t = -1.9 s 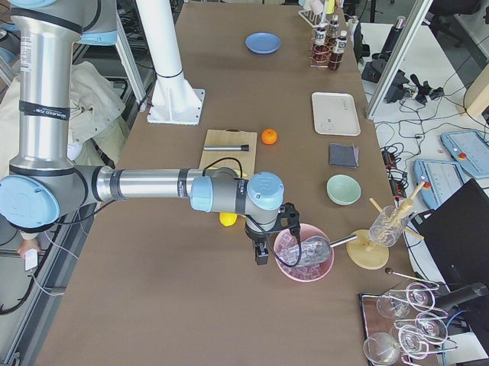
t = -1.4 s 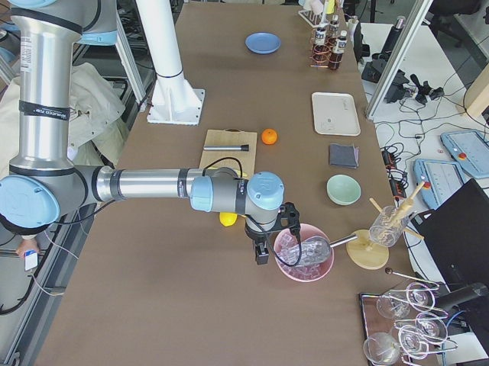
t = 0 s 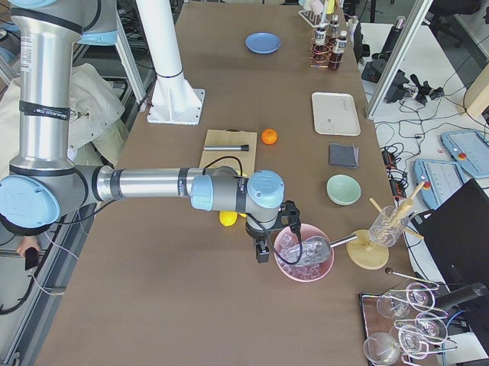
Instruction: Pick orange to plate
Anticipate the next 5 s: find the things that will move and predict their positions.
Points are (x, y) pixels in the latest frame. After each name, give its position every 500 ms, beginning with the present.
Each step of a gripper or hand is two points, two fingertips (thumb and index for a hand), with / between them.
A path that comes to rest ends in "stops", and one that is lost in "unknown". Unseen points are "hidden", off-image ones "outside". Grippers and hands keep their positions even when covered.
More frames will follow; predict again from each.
blue plate: (263, 43) (263, 43) (263, 43) (263, 43) (263, 43) (263, 43) (264, 43) (266, 45) (269, 47) (270, 50) (269, 61)
human hand: (39, 249)/(22, 256) (34, 244)/(21, 250) (30, 239)/(19, 244) outside outside outside outside outside outside outside outside
robot's left gripper: outside outside outside/(263, 2) (267, 18)/(266, 23) (268, 29)/(267, 34) (269, 34)/(268, 38) (268, 36)/(267, 40) (267, 38)/(267, 39) (269, 39)/(269, 39) (271, 41)/(271, 41) (267, 55)/(267, 56)
robot's right gripper: (254, 230)/(260, 257) (253, 229)/(259, 256) (254, 229)/(260, 256) (254, 229)/(260, 256) (253, 229)/(260, 255) (253, 229)/(259, 256) (253, 230)/(259, 256) (253, 229)/(259, 255) (255, 226)/(261, 253) (267, 203)/(275, 227) (275, 159)/(282, 180)

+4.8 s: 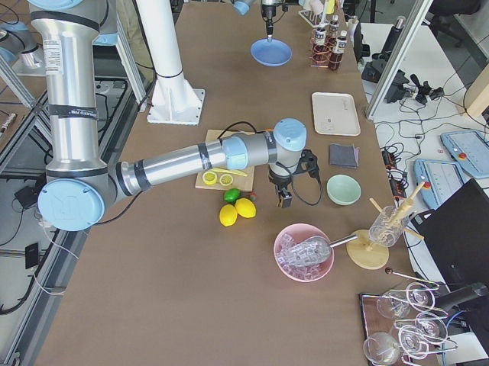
orange: hidden hidden hidden (269, 136) (269, 136) (269, 136) (269, 136) (270, 128) (270, 112) (257, 102) (257, 103)
blue plate: (271, 52) (266, 71) (262, 90) (258, 104) stops
robot's left gripper: (269, 45)/(269, 45) (264, 67)/(264, 67) (258, 84)/(258, 85) (255, 90)/(255, 90) (254, 90)/(255, 92) (254, 85)/(256, 92) (254, 85)/(256, 92) (254, 85)/(256, 92) (263, 74)/(265, 80) (270, 62)/(269, 69) (270, 61)/(270, 68)
robot's right gripper: (272, 181)/(280, 203) (276, 141)/(283, 160) (271, 121)/(276, 137) (271, 122)/(276, 136) (269, 125)/(275, 139) (267, 129)/(272, 142) (266, 130)/(270, 142) (266, 130)/(270, 140) (266, 105)/(269, 115) (254, 98)/(256, 108) (256, 99)/(258, 109)

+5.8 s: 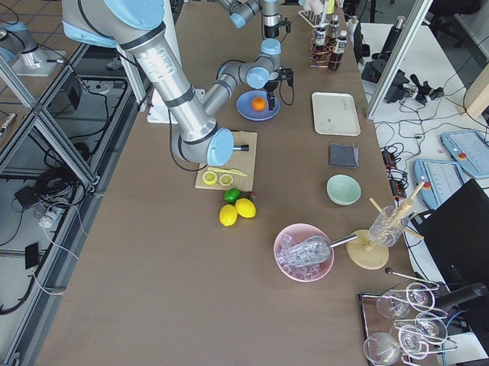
robot's left gripper: (272, 57)/(272, 63) (279, 32)/(277, 37) (279, 2)/(275, 7) outside outside stops
robot's right gripper: (268, 97)/(270, 110) (290, 126)/(297, 143) (292, 194)/(304, 216) (282, 236)/(294, 263) (279, 239)/(290, 266) (278, 238)/(289, 265) (277, 234)/(288, 261) stops

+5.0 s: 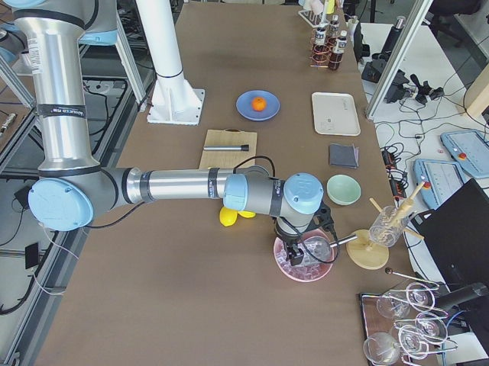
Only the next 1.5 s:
robot's right gripper: (277, 231)/(289, 258) (274, 232)/(285, 258) (268, 232)/(278, 259) (266, 231)/(276, 258)

